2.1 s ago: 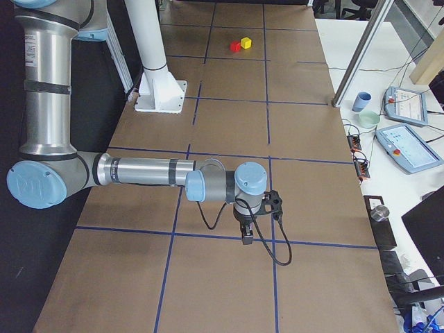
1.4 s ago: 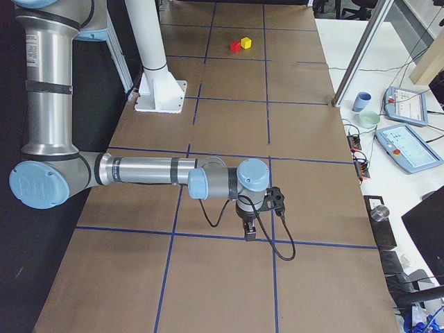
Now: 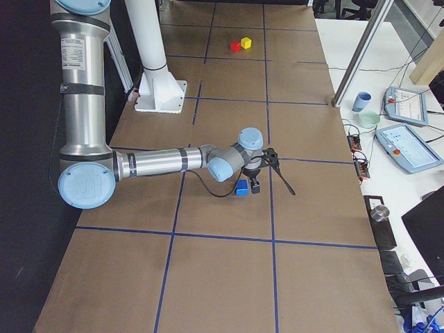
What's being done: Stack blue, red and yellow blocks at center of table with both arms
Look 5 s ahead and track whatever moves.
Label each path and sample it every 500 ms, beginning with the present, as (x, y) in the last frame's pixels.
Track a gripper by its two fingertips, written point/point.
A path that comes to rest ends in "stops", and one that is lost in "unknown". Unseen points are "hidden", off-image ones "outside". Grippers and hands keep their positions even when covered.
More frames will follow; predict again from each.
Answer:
blue block: (241, 187) (241, 187) (241, 187) (246, 175) (254, 154) (255, 130) (248, 103) (244, 91) (244, 95) stops
robot's right gripper: (248, 174)/(254, 192) (245, 178)/(250, 195) (242, 179)/(247, 196) (243, 180)/(246, 194) (256, 159)/(258, 168) (260, 118)/(261, 126) (252, 90)/(251, 96) (246, 89)/(246, 95) (246, 92)/(246, 97) (246, 92)/(246, 99) (253, 82)/(252, 92)

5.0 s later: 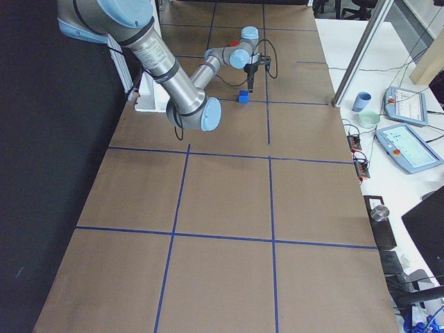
robot's left gripper: outside outside outside/(250, 3) (250, 16)/(244, 20) (245, 30)/(239, 35) (241, 37)/(236, 43) (239, 40)/(233, 46) (237, 42)/(231, 47) (237, 45)/(233, 49) (238, 46)/(235, 49) (243, 50)/(241, 54)
robot's right gripper: (252, 82)/(251, 93) (266, 89)/(267, 101) (274, 125)/(281, 139) (262, 182)/(275, 200) (240, 210)/(252, 231) (239, 212)/(250, 233) (238, 213)/(249, 235) (238, 215)/(249, 237) (238, 216)/(249, 238) (238, 216)/(249, 238) (237, 219)/(246, 242)

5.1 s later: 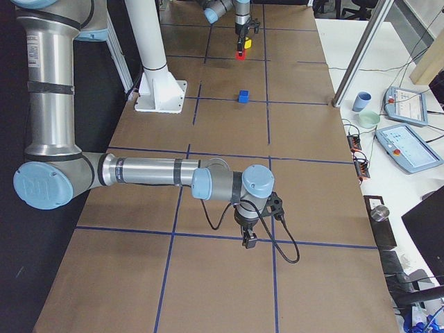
red block: (240, 54) (241, 70) (242, 80) (243, 86) stops
robot's left gripper: (242, 53)/(240, 57) (241, 69)/(240, 74) (241, 80)/(241, 86) (242, 84)/(242, 90) (244, 86)/(243, 92) (244, 87)/(243, 93) (244, 87)/(243, 93) (244, 84)/(243, 93) (247, 76)/(246, 85) (258, 53)/(255, 61) (265, 33)/(258, 39)

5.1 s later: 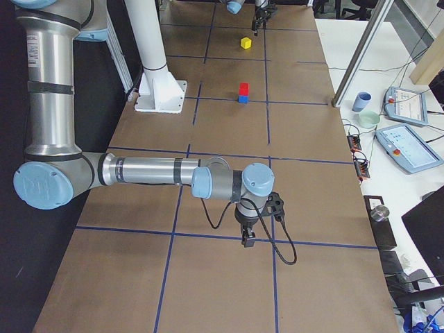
yellow block: (246, 43) (246, 43) (246, 43) (245, 43) (245, 44) (245, 46) (248, 53) (250, 62) (245, 73) (243, 78) (244, 80)
robot's left gripper: (264, 31)/(256, 37) (258, 30)/(248, 34) (253, 34)/(244, 38) (249, 39)/(240, 43) (248, 43)/(240, 47) (247, 45)/(242, 48) (253, 49)/(251, 53) (249, 63)/(249, 67) (244, 73)/(244, 79) (244, 78)/(243, 84) (244, 79)/(243, 85)

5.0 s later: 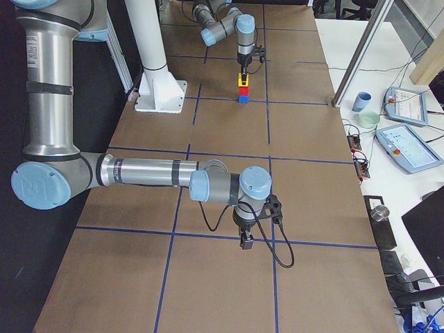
robot's left gripper: (244, 79)/(243, 85) (245, 81)/(244, 87) (245, 81)/(244, 87) (245, 78)/(244, 88) (247, 74)/(246, 83) (249, 58)/(247, 67) (255, 32)/(252, 40) (254, 1)/(249, 8) outside stops

